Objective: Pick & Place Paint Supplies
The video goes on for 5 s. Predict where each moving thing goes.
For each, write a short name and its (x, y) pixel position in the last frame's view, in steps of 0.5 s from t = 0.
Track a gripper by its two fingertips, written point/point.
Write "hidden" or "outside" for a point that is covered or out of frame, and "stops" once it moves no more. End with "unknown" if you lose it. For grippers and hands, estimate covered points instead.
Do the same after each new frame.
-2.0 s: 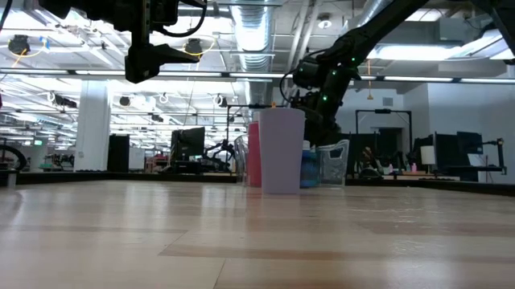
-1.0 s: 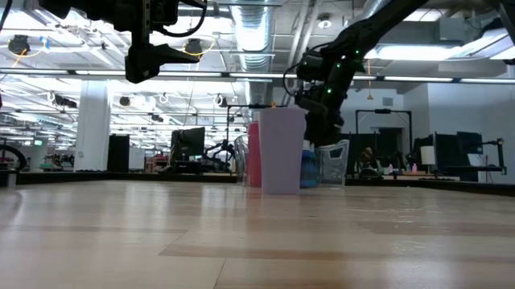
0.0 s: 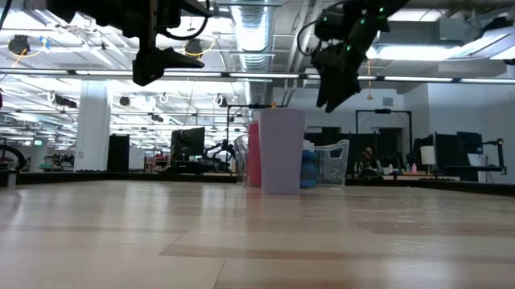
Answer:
robot's left gripper: (204, 65)/(212, 18) (202, 90)/(212, 58) (234, 124)/(239, 112) (251, 121)/(251, 121) (266, 139)/(267, 139) (256, 147)/(256, 147) (251, 147)/(251, 147) (245, 145)/(245, 145) (246, 75)/(246, 75) (248, 49)/(248, 49) (254, 36)/(254, 36)
robot's right gripper: (317, 108)/(325, 113) (320, 80)/(330, 90) (341, 86)/(345, 89) (350, 122)/(350, 122) (348, 149)/(348, 149) (338, 155)/(338, 155) (340, 153)/(340, 153) (334, 120)/(334, 120) (342, 52)/(342, 52) (378, 40)/(378, 40) (393, 73)/(393, 73)

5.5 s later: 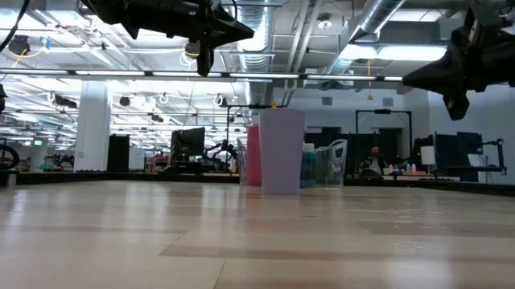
robot's left gripper: (254, 34)/(254, 34) (254, 34)/(254, 33) (253, 39)/(253, 38) (253, 43)/(253, 43) (253, 42)/(253, 42) (227, 13)/(227, 13) (170, 30)/(170, 30) (146, 51)/(146, 51) (136, 90)/(136, 90) (135, 109)/(135, 109) (137, 108)/(137, 107)
robot's right gripper: (402, 81)/(402, 81) (406, 92)/(406, 92) (404, 67)/(404, 67) (396, 76)/(396, 76) (392, 85)/(392, 85) stops

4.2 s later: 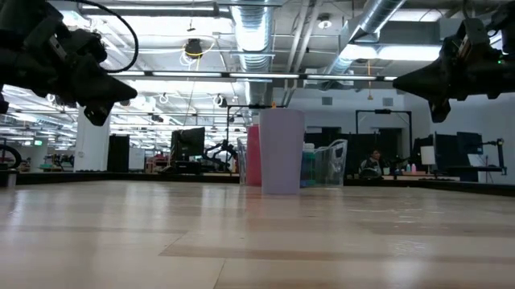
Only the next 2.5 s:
robot's left gripper: (135, 96)/(135, 95) (136, 109)/(136, 109) (137, 107)/(137, 107) (138, 105)/(138, 105) stops

